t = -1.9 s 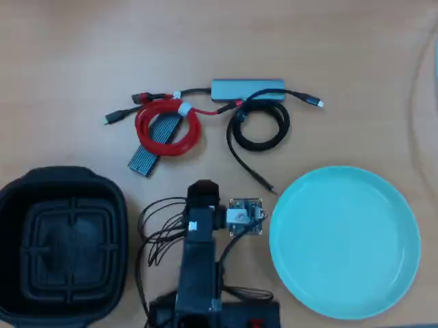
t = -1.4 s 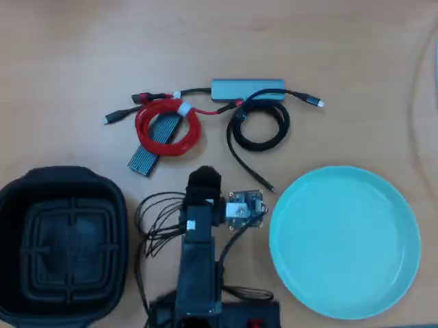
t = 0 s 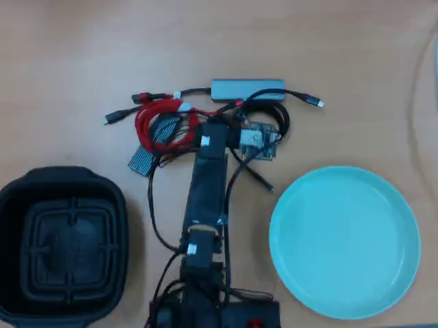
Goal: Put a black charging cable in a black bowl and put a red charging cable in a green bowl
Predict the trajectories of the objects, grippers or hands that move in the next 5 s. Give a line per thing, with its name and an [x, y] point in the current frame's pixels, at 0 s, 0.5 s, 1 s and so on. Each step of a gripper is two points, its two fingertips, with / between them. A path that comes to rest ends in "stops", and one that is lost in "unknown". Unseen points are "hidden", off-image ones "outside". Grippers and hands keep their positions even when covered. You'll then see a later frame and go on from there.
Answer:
black coiled charging cable: [262, 128] [262, 128] [262, 128] [262, 128] [262, 128] [262, 128] [260, 129] [260, 129] [258, 130] [250, 135] [246, 138]
gripper: [231, 126]/[216, 145] [234, 126]/[218, 142] [249, 134]/[232, 147] [251, 133]/[234, 146] [252, 136]/[234, 146] [250, 145]/[230, 152] [243, 144]/[223, 152] [247, 148]/[228, 155] [233, 154]/[231, 155] [229, 151]/[229, 151] [219, 135]/[219, 135]

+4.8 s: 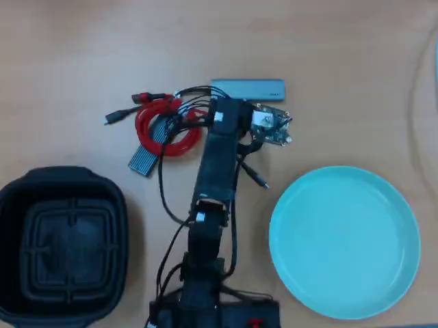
black coiled charging cable: [246, 138] hidden hidden hidden hidden [83, 227] [70, 243] [69, 244] [67, 251] stops
gripper: [225, 139]/[225, 139] [209, 133]/[209, 133] [180, 135]/[180, 135] [109, 152]/[109, 152] [51, 195]/[51, 195] [42, 233]/[42, 233] [30, 249]/[30, 249] [41, 241]/[45, 243] [33, 218]/[65, 244] [34, 208]/[66, 235] [69, 151]/[89, 190]

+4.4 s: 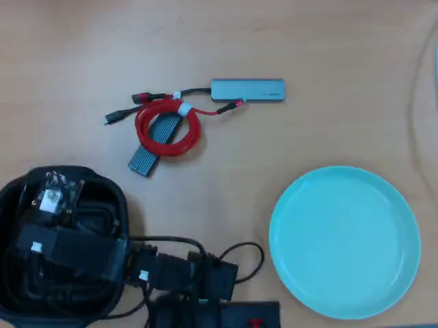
red coiled charging cable: [171, 123] [171, 123] [171, 123] [171, 123] [171, 123] [171, 123] [173, 133] [172, 148] [186, 160] [215, 166] [246, 164]
gripper: [31, 215]/[64, 241] [63, 164]/[85, 199] [126, 128]/[133, 171] [145, 133]/[147, 169] [166, 139]/[157, 172] [169, 143]/[160, 174] [163, 174]/[162, 174] [161, 168]/[161, 168] [171, 164]/[171, 164] [214, 154]/[214, 154] [245, 156]/[245, 156]

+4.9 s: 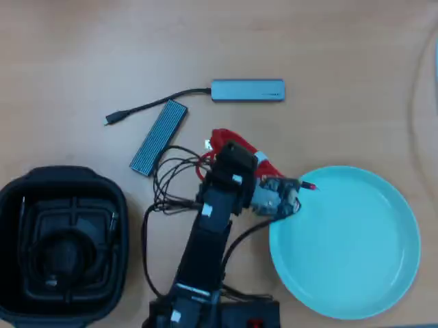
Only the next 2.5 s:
red coiled charging cable: [241, 159] [267, 184] [293, 210] [301, 220] [304, 226] [307, 230]
gripper: [238, 148]/[238, 148] [275, 171]/[275, 171] [301, 195]/[301, 195] [312, 231]/[312, 231] [321, 224]/[321, 224] [338, 223]/[314, 225]

